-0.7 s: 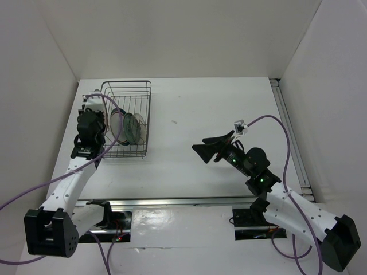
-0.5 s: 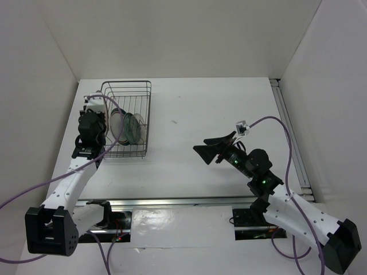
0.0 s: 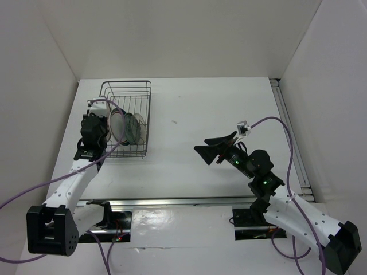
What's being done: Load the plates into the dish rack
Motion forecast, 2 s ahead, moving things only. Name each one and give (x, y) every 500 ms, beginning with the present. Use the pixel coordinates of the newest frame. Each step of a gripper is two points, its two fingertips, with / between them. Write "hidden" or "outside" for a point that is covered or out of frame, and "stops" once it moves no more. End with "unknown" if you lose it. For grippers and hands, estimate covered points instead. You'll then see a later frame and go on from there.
robot's left gripper: (94, 116)/(96, 116) (95, 117)/(98, 117) (90, 116)/(101, 115) (71, 80)/(97, 76) (93, 117)/(115, 114)
robot's right gripper: (195, 146)/(205, 139) (196, 146)/(206, 139) (198, 146)/(208, 139) (202, 124)/(219, 121) (241, 112)/(265, 116)

